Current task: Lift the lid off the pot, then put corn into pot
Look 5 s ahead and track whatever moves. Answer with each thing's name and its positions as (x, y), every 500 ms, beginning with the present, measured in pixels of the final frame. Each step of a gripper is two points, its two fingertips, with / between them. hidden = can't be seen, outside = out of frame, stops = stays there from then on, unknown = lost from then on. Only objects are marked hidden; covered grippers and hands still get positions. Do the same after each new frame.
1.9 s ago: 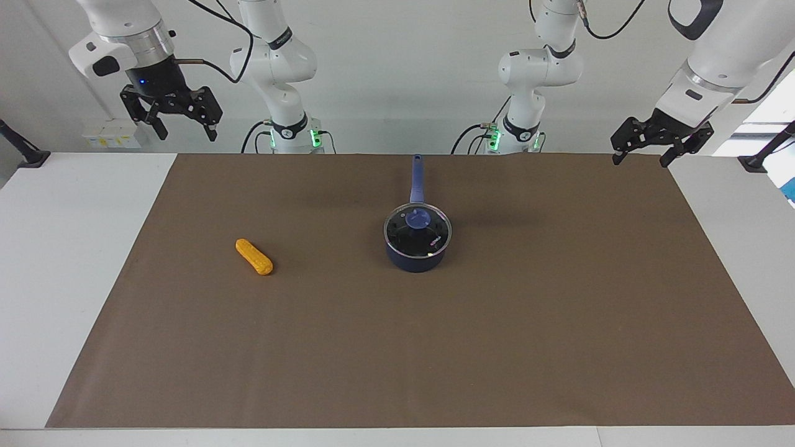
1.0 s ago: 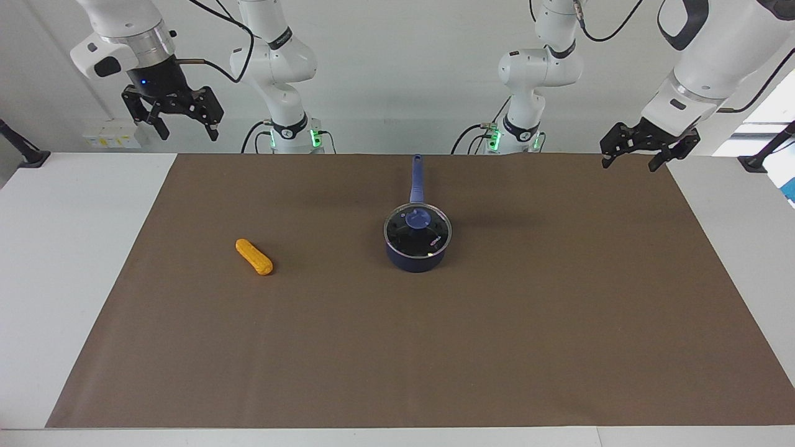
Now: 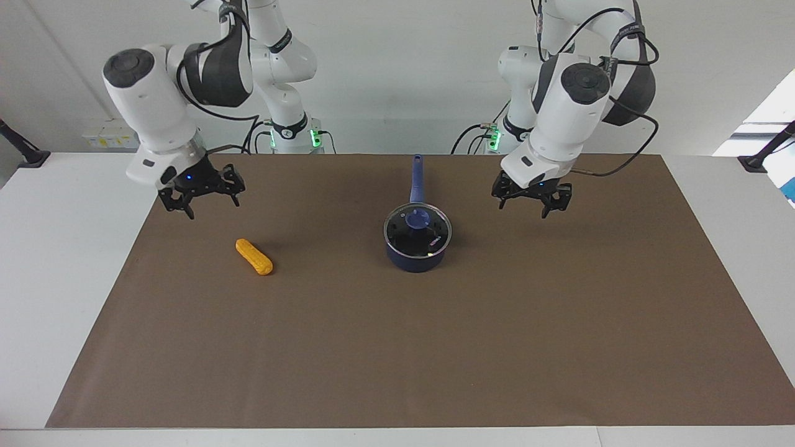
yellow corn cob: (253, 257) (253, 257) (253, 257) (254, 257) (249, 253) (239, 236) (231, 209) (230, 201) (241, 199) (308, 194) (381, 205)
glass lid with blue knob: (417, 230) (417, 230) (417, 230) (417, 230) (417, 230) (417, 230) (417, 230) (430, 229) (459, 230) (533, 238) (595, 235)
robot's left gripper: (505, 207)/(545, 215) (458, 221)/(495, 229) (399, 215)/(434, 219) (395, 221)/(430, 224) (397, 222)/(432, 225) (398, 217)/(433, 221) (402, 220)/(433, 223) (406, 221)/(429, 223) (447, 219)/(473, 220) (525, 226)/(553, 230) (595, 222)/(624, 229)
robot's right gripper: (192, 213)/(234, 202) (214, 256)/(246, 235) (239, 273)/(265, 251) (247, 272)/(263, 257) (245, 261)/(257, 253) (235, 243)/(249, 237) (226, 210)/(241, 205) (226, 206)/(241, 200) (232, 203)/(247, 199) (306, 194)/(322, 192) (375, 210)/(390, 207)

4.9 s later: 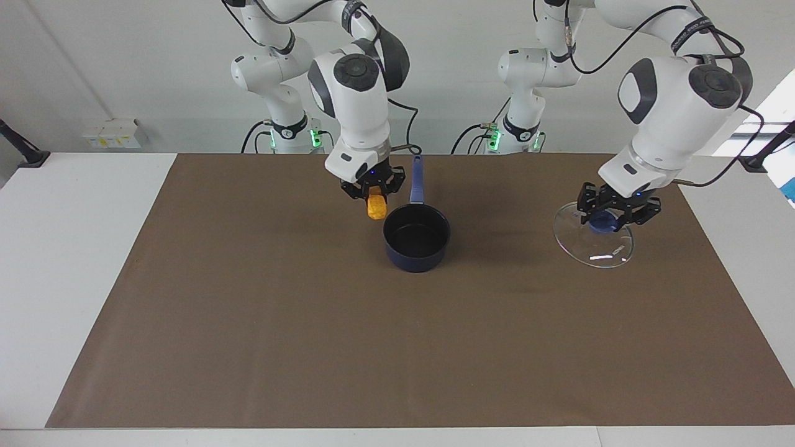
yellow corn cob: (376, 202) (409, 220) (422, 230) (421, 234) (420, 238) stops
glass lid with blue knob: (594, 235) (602, 236) (602, 245) (596, 253) stops
robot's left gripper: (587, 222)/(615, 228) (606, 223)/(633, 229) (595, 237)/(620, 242) (589, 246)/(612, 250) (587, 244)/(622, 251) (594, 245)/(633, 252) (597, 229)/(638, 231) (605, 191)/(647, 190) (612, 168)/(655, 168) stops
robot's right gripper: (369, 205)/(383, 203) (412, 225)/(425, 222) (415, 235)/(428, 231) (413, 237)/(425, 233) (412, 240)/(427, 235) (406, 239)/(431, 230) (343, 215)/(383, 208) (254, 190)/(297, 190) (206, 150)/(250, 153) (174, 126)/(220, 125) (171, 130)/(216, 129)

